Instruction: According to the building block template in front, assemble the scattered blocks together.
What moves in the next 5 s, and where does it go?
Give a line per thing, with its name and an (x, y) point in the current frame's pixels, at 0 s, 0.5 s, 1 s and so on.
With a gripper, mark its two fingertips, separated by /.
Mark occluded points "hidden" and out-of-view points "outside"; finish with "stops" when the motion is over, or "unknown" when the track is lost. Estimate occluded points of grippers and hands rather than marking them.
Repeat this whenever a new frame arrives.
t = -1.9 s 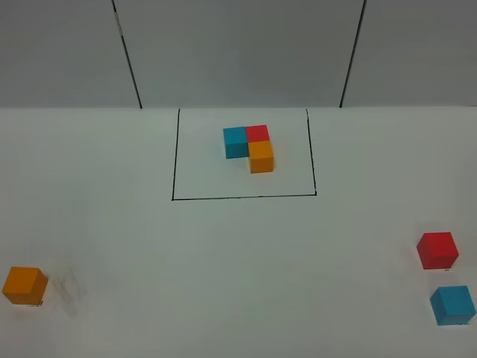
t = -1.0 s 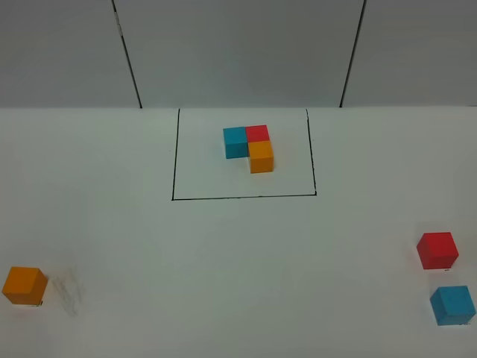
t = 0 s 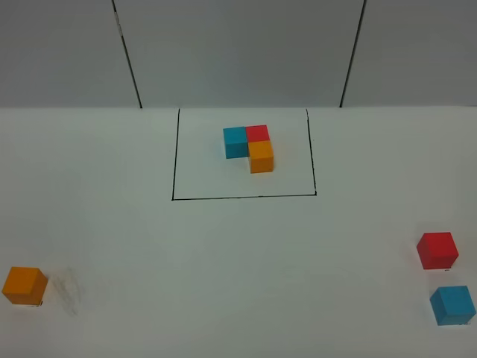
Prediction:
left gripper: outside outside outside outside outside (11, 268)/(0, 263) (27, 283)/(0, 278) (32, 282)/(0, 277) (32, 279)/(0, 274) (39, 293)/(3, 288) (40, 297)/(5, 291)

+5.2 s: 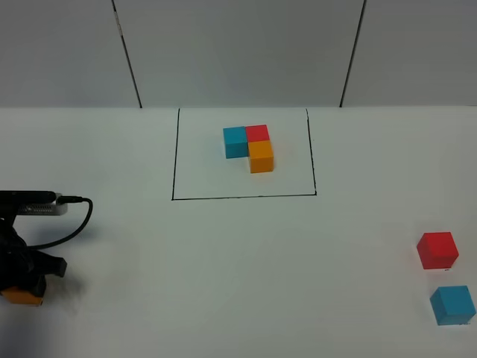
orange block: (25, 285) (24, 281) (16, 266) (76, 215) (190, 213) (254, 240) (285, 263) (290, 277) (300, 286) (302, 290) (303, 292)
left gripper: (39, 295)/(6, 287) (39, 293)/(6, 284) (34, 276)/(1, 268) (92, 225)/(63, 213) (203, 225)/(180, 210) (262, 261)/(250, 235) (289, 290)/(285, 257) (295, 304)/(289, 270) (306, 315)/(300, 280) (308, 320)/(301, 284) (308, 323)/(302, 286)

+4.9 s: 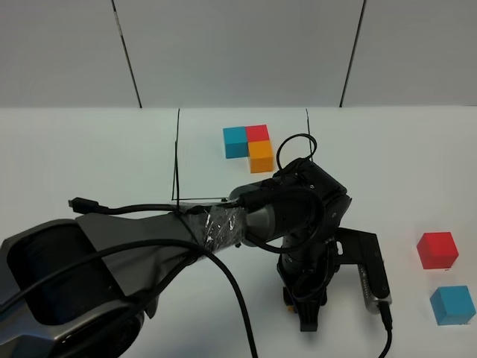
left gripper: (308, 323)/(302, 286) (308, 324)/(302, 286) (304, 332)/(301, 281) (304, 303)/(301, 253) (306, 268)/(300, 224) outside outside outside outside outside outside

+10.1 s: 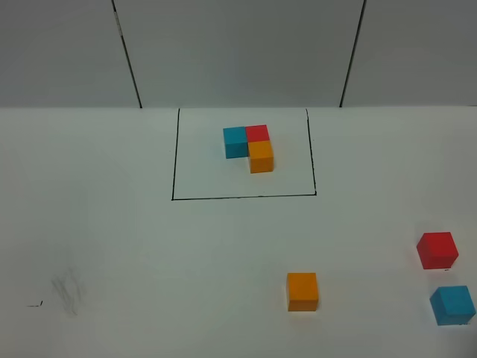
right gripper: outside (476, 277)/(476, 276) (476, 210)/(476, 210) (461, 213)/(476, 213) (444, 216)/(476, 216) (436, 224)/(470, 224) (427, 232)/(463, 232) (420, 239)/(458, 238) (421, 240)/(458, 239) (419, 249)/(456, 249) (422, 254)/(460, 252)

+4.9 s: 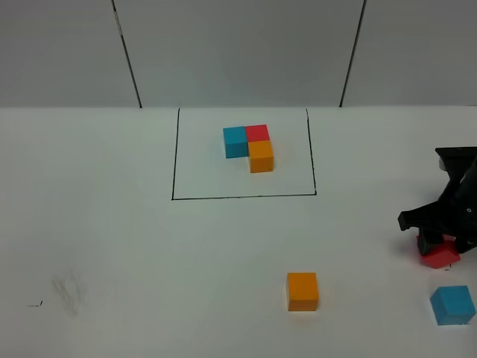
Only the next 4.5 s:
red block: (438, 250) (439, 249) (440, 249) (446, 250) (454, 250) (453, 249) stops
right gripper: (423, 254)/(460, 252) (422, 253)/(460, 252) (421, 253)/(459, 251) (429, 254)/(467, 253) (436, 257)/(474, 254) (435, 249)/(474, 247) (433, 250)/(472, 247) (432, 258)/(471, 255) (433, 261)/(469, 258) (434, 261)/(468, 257)

